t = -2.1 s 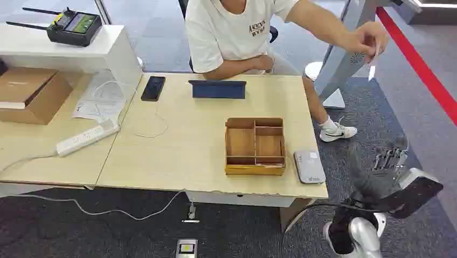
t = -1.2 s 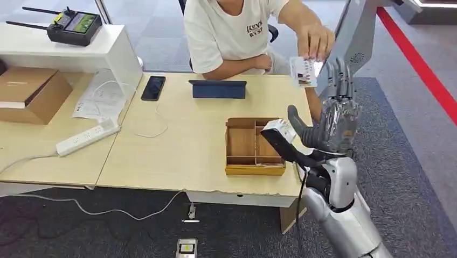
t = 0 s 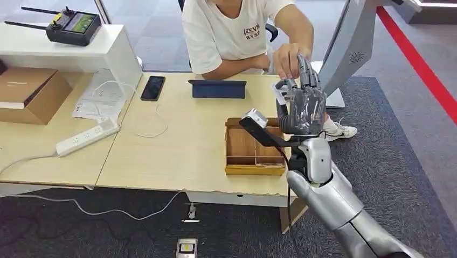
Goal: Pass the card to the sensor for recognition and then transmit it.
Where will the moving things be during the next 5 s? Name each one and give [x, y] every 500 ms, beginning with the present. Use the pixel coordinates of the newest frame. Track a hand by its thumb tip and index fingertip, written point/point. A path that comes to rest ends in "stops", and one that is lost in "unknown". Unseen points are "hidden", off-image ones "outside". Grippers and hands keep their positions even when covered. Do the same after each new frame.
white ID card: [283, 95] [279, 98] [284, 119] [302, 145] [309, 158] [311, 161] [312, 163] [311, 162] [307, 151] [295, 110] [274, 101]
robot hand: [279, 91]/[278, 85] [277, 95]/[273, 91] [281, 118]/[276, 115] [301, 142]/[298, 136] [310, 154]/[308, 149] [312, 159]/[310, 157] [315, 164]/[312, 165] [315, 163]/[313, 164] [312, 152]/[309, 152] [292, 109]/[288, 105] [269, 100]/[266, 96]
human hand on the right: [278, 73]/[284, 78] [283, 63]/[290, 61] [298, 98]/[306, 107] [299, 101]/[306, 109] [300, 102]/[306, 111] [299, 102]/[306, 111] [299, 102]/[306, 111] [299, 102]/[306, 111] [297, 98]/[304, 106] [287, 80]/[295, 82] [264, 78]/[271, 83]

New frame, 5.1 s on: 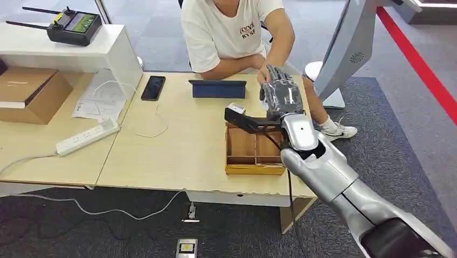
robot hand: [264, 100]/[261, 96] [261, 103]/[262, 87] [245, 112]/[256, 78] [243, 156]/[252, 111] [260, 182]/[263, 134] [260, 188]/[261, 144] [256, 188]/[256, 145] [256, 182]/[257, 141] [256, 176]/[258, 138] [262, 174]/[265, 136] [270, 172]/[275, 135]
human hand on the right: [258, 78]/[265, 85] [266, 79]/[273, 87] [283, 89]/[290, 98] [294, 126]/[301, 137] [298, 147]/[308, 159] [299, 146]/[307, 160] [298, 137]/[307, 151] [297, 123]/[308, 135] [296, 108]/[309, 119] [295, 105]/[308, 115] [295, 105]/[306, 114]

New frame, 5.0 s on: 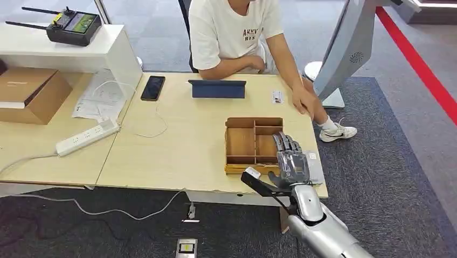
brown card: [269, 165] [271, 163] [272, 162] [272, 154] [272, 134] [266, 110] [253, 100] [250, 101] hidden hidden [253, 115]
robot hand: [270, 172]/[275, 135] [272, 169]/[274, 144] [274, 164]/[272, 156] [275, 154]/[272, 148] [277, 130]/[273, 126] [271, 105]/[266, 101] [256, 95]/[253, 89] [251, 97]/[247, 88] [242, 100]/[245, 58] [265, 109]/[284, 74] [332, 131]/[356, 129]
human hand on the right: [295, 105]/[306, 114] [295, 105]/[306, 114] [295, 105]/[305, 113] [290, 96]/[301, 107] [276, 73]/[290, 92] [264, 73]/[276, 80] [252, 77]/[256, 88] [256, 81]/[261, 90] [263, 109]/[268, 123] [261, 110]/[265, 123] [262, 110]/[265, 124]

